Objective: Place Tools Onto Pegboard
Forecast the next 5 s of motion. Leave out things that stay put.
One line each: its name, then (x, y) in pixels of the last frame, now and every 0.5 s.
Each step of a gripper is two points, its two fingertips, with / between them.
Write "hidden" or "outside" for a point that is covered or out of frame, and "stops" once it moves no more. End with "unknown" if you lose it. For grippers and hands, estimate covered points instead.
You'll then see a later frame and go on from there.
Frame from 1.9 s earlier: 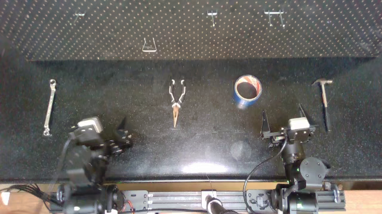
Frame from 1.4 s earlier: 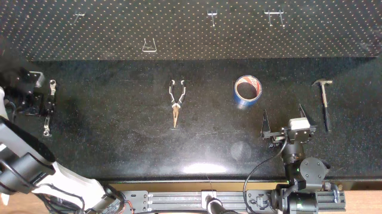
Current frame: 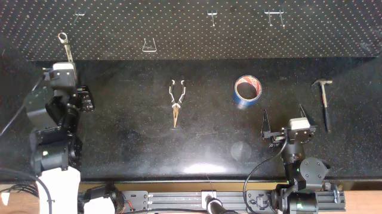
silver wrench: (71, 62) (77, 50) (85, 43) (91, 35) stops
needle-nose pliers: (177, 102) (177, 102) (177, 102) (177, 102) (177, 102) (167, 87) (152, 63) (136, 38) (138, 33) (145, 40) (147, 46)
left gripper: (69, 67)/(75, 66) (75, 54)/(80, 53) (111, 76)/(121, 80) (161, 109)/(177, 118) (168, 100)/(182, 103) (161, 81)/(174, 81) (145, 55)/(159, 53) (130, 29)/(143, 26) (132, 24)/(146, 21) (117, 59)/(138, 57) (89, 109)/(122, 106)

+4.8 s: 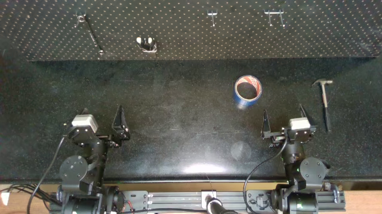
blue tape roll: (247, 91) (247, 91) (241, 76) (235, 62) (229, 50) (222, 40) (215, 30) (212, 26) stops
claw hammer: (325, 102) (325, 102) (325, 102) (325, 102) (325, 102) (325, 102) (325, 102) (325, 102) (324, 97) (314, 64) (278, 24)
left gripper: (86, 108)/(120, 105) (94, 109)/(126, 108) stops
right gripper: (264, 109)/(299, 103) (264, 109)/(299, 103) (247, 90)/(270, 86) (229, 71)/(241, 69) (239, 72)/(250, 71) (266, 86)/(284, 87) (294, 101)/(319, 102) (316, 112)/(335, 111) (321, 107)/(327, 106) (308, 81)/(313, 81) (267, 44)/(276, 42)

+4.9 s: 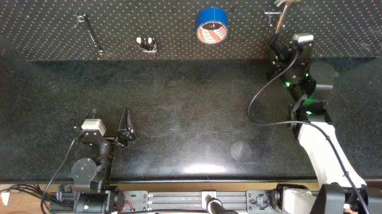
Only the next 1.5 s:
claw hammer: (279, 23) (272, 28) stops
right gripper: (270, 43)/(275, 43) (254, 46)/(281, 37) (276, 110)/(313, 108) (260, 110)/(294, 103)

